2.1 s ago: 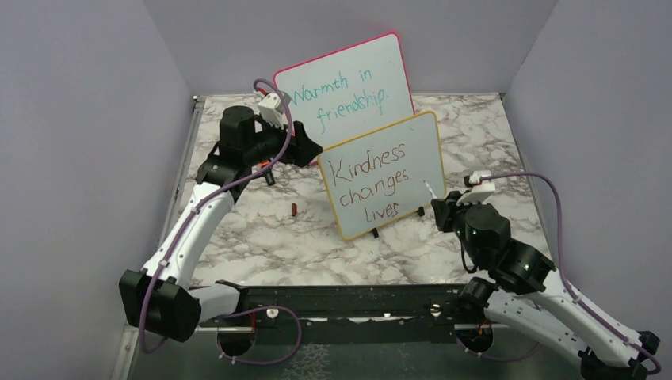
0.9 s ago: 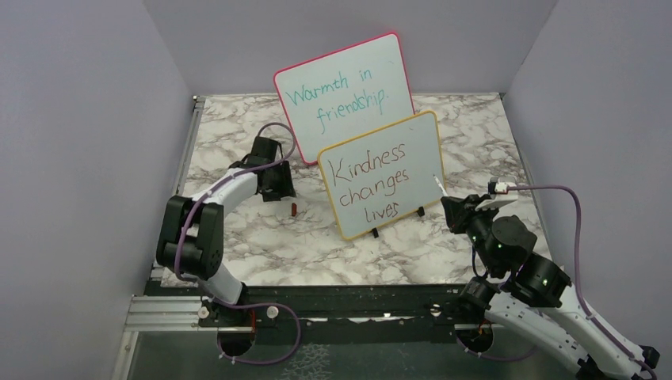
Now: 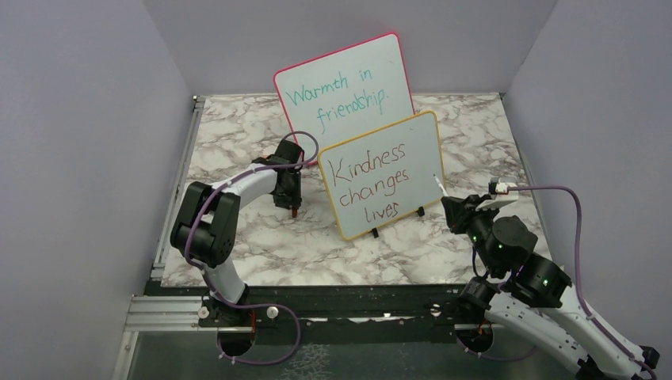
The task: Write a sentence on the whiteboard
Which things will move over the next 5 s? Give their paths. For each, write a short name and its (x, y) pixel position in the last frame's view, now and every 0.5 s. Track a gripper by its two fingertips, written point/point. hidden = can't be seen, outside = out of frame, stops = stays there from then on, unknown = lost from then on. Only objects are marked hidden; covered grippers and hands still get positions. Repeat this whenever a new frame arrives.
red marker cap: (294, 211) (294, 211) (286, 211) (284, 177) (290, 159) (295, 154) (301, 153) stops
white marker pen: (446, 195) (443, 194) (420, 197) (383, 196) (361, 187) (341, 182) (332, 176) stops
robot's left gripper: (290, 206)/(297, 206) (293, 208)/(296, 208) (285, 207)/(287, 206) (280, 171)/(282, 170) (284, 148)/(285, 147) (291, 146)/(291, 145) (296, 147)/(297, 146) stops
robot's right gripper: (445, 196)/(448, 196) (442, 196)/(445, 196) (417, 198)/(420, 197) (384, 199)/(386, 197) (362, 187)/(364, 184) (338, 182)/(340, 179) (332, 180)/(334, 177) stops

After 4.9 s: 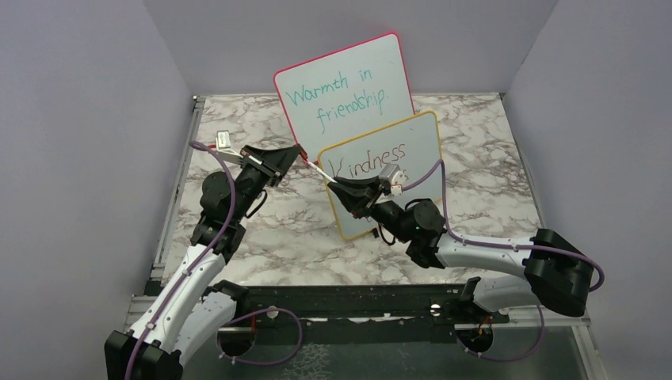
red marker cap: (302, 152) (306, 154) (311, 153) (308, 148) (312, 145) (315, 150) (314, 164) (312, 164) (309, 172) (321, 197) (331, 232)
white marker pen: (329, 177) (329, 176) (332, 174) (329, 171) (332, 168) (335, 173) (336, 183) (333, 183) (331, 190) (342, 210) (349, 240)
robot's left gripper: (299, 147)/(299, 146) (302, 150)/(303, 149) (307, 150)/(307, 149) (308, 146)/(309, 146) (320, 163)/(320, 163) (315, 165)/(325, 163) (313, 156)/(320, 153) (318, 153)/(318, 153) (310, 160)/(311, 159) (280, 176)/(298, 169) (240, 180)/(269, 173)
robot's right gripper: (329, 182)/(331, 179) (330, 180)/(332, 178) (326, 174)/(328, 172) (325, 169)/(327, 166) (325, 168)/(328, 166) (333, 172)/(335, 170) (330, 183)/(331, 180) (328, 185)/(330, 182) (324, 186)/(325, 184) (340, 205)/(341, 202) (351, 245)/(353, 243)

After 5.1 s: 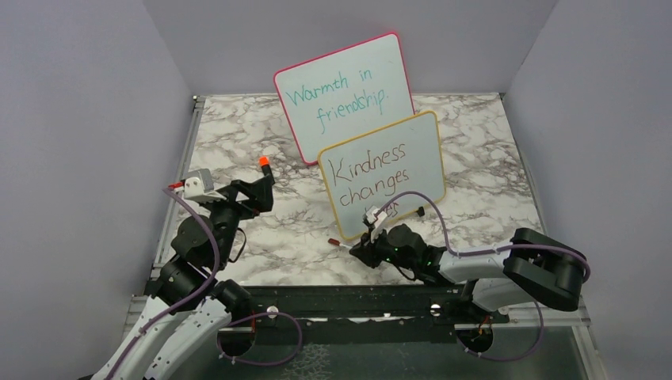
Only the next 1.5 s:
robot's left gripper: (238, 181)/(269, 175) (235, 183)/(267, 179) (229, 181)/(263, 179) (194, 190)/(227, 184)
robot's right gripper: (350, 250)/(352, 248) (354, 253)/(360, 248) (387, 213)/(410, 207) (467, 194)/(498, 201)

